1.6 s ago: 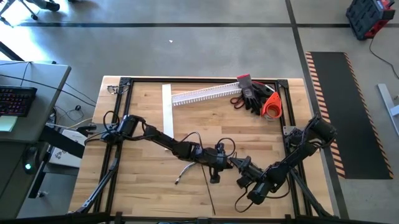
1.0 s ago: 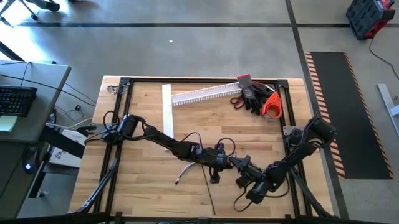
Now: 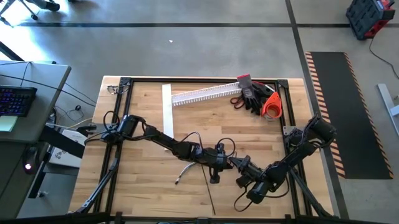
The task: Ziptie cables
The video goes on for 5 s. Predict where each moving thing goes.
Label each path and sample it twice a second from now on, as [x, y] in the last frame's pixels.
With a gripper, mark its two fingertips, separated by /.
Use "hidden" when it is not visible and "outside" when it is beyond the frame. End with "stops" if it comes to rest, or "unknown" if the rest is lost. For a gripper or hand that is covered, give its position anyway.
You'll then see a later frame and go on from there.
robot's right gripper: [229, 158]/[229, 158] [229, 160]/[229, 160] [229, 161]/[229, 161] [229, 164]/[229, 164] [228, 168]/[228, 168] [228, 167]/[228, 166] [229, 166]/[229, 165] [231, 163]/[231, 161] [231, 160]/[231, 160] [230, 160]/[230, 160] [229, 167]/[229, 167]

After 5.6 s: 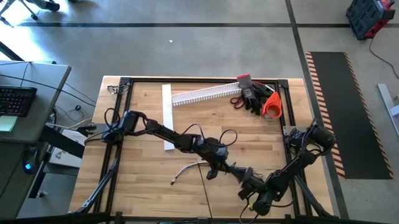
robot's right gripper: [229, 170]/[229, 170] [230, 169]/[230, 167] [233, 162]/[237, 156] [251, 153]/[256, 148] [243, 146]/[249, 143] [242, 143]/[245, 140] [242, 142]/[243, 142] [236, 149]/[236, 149] [229, 161]/[229, 161] [230, 160]/[230, 160] [227, 164]/[227, 164]

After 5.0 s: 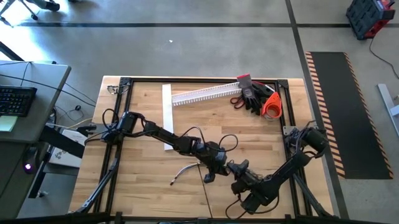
robot's right gripper: [227, 164]/[227, 164] [229, 163]/[229, 163] [229, 165]/[229, 165] [229, 165]/[229, 165] [229, 164]/[229, 164] [228, 163]/[228, 163] [227, 165]/[227, 165] [226, 168]/[226, 168] [225, 169]/[225, 169] stops

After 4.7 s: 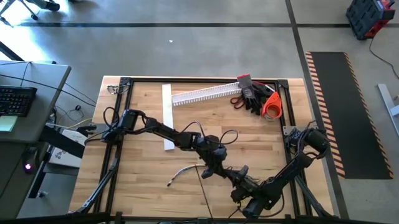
robot's left gripper: [226, 175]/[226, 175] [226, 175]/[226, 175] [225, 175]/[225, 175] [225, 176]/[225, 176] [225, 176]/[225, 176] [224, 176]/[224, 176] [224, 177]/[224, 177] [225, 176]/[225, 176] [225, 175]/[225, 175] [225, 175]/[225, 175] [225, 184]/[225, 184]
robot's right gripper: [224, 172]/[224, 171] [227, 171]/[227, 168] [229, 165]/[230, 160] [229, 163]/[230, 160] [229, 161]/[230, 160] [229, 159]/[229, 159] [227, 161]/[227, 161] [226, 163]/[226, 163] [222, 169]/[222, 169] [225, 172]/[225, 171] [233, 181]/[237, 172]

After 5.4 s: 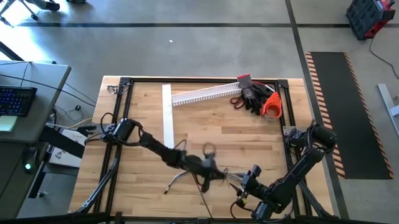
black zip tie: [225, 176] [224, 170] [224, 164] [222, 165] [220, 166] [219, 167] [220, 170] [220, 173] stops
robot's left gripper: [226, 177]/[226, 177] [228, 167]/[228, 167] [227, 168]/[227, 168] [227, 168]/[227, 168] [226, 172]/[226, 175] [222, 175]/[222, 180] [225, 173]/[224, 179] [225, 176]/[224, 179] stops
robot's right gripper: [230, 183]/[235, 174] [228, 182]/[233, 174] [227, 173]/[233, 167] [226, 170]/[229, 168] [227, 170]/[227, 170] [227, 170]/[227, 170] [225, 176]/[225, 176] [225, 177]/[225, 177] [226, 178]/[226, 178] [225, 178]/[225, 178] [234, 190]/[234, 190]

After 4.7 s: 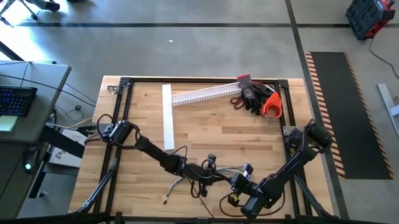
robot's left gripper: [225, 178]/[225, 178] [221, 177]/[221, 177] [218, 173]/[218, 173] [218, 178]/[218, 178] [221, 175]/[221, 175] [220, 175]/[220, 175] [221, 172]/[221, 173] [220, 176]/[220, 176] stops
robot's right gripper: [226, 179]/[226, 179] [239, 198]/[240, 198] [250, 207]/[250, 207] [222, 191]/[223, 185] [230, 188]/[231, 183] [235, 197]/[236, 191] [222, 184]/[223, 180] [227, 169]/[227, 169] [247, 170]/[250, 168] [231, 200]/[233, 192] [223, 184]/[225, 178]

